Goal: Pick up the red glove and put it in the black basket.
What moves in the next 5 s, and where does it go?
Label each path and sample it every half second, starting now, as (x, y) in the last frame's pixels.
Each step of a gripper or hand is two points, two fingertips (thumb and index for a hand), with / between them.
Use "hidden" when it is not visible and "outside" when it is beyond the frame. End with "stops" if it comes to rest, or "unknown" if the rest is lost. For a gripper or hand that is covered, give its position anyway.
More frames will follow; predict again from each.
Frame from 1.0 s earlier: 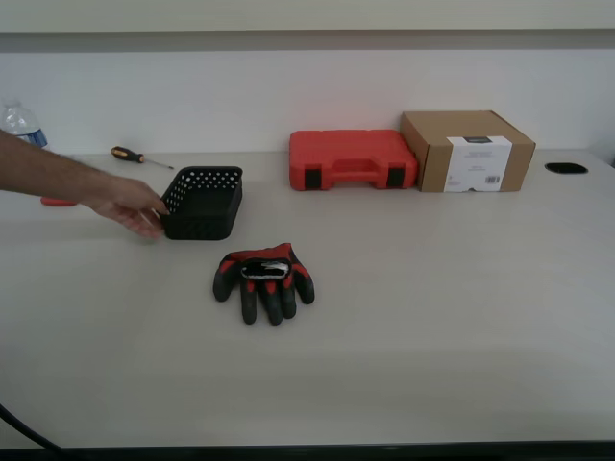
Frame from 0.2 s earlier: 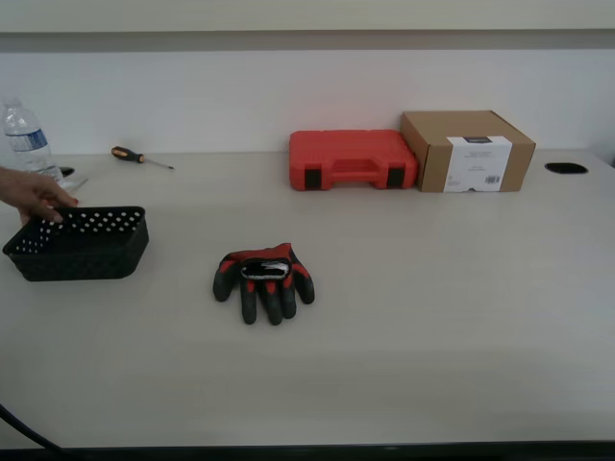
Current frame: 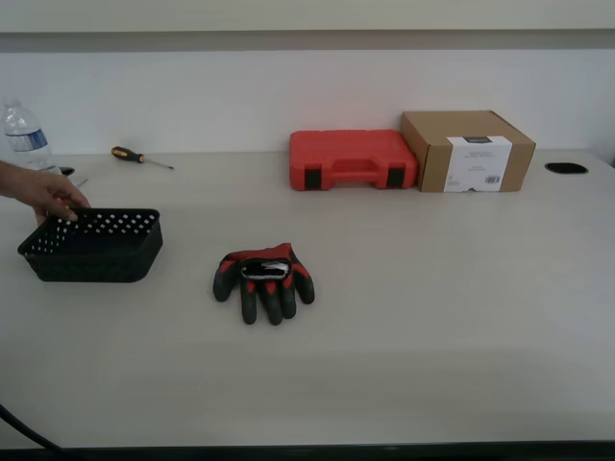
black perforated basket: (92, 245) (132, 266) stops
red and black glove: (264, 280) (264, 280) (264, 280) (264, 280) (264, 280) (264, 280) (264, 281) (267, 281) (268, 246) (193, 183) (130, 211)
human hand: (75, 218)/(90, 208) (110, 237)/(123, 227) outside outside outside outside outside outside outside outside outside
robot's left gripper: outside outside outside (160, 120)/(160, 120) (224, 209)/(224, 209) (262, 245)/(262, 245) (249, 240)/(276, 243) (257, 291)/(262, 292) (292, 204)/(292, 204) (193, 160)/(194, 160) (87, 172)/(87, 172)

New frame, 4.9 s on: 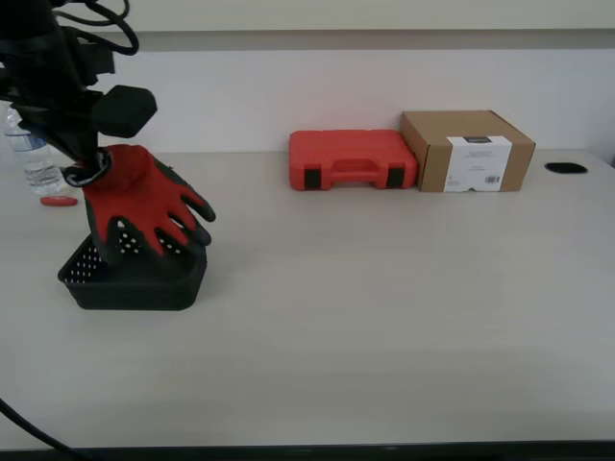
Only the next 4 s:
red and black glove: (139, 203) (94, 244) (110, 253) (103, 249) (129, 263) (135, 266) stops
robot's left gripper: (101, 168)/(102, 169) (110, 235)/(111, 235) (131, 258)/(132, 258) (122, 250)/(150, 249) (171, 184)/(175, 182) outside outside stops

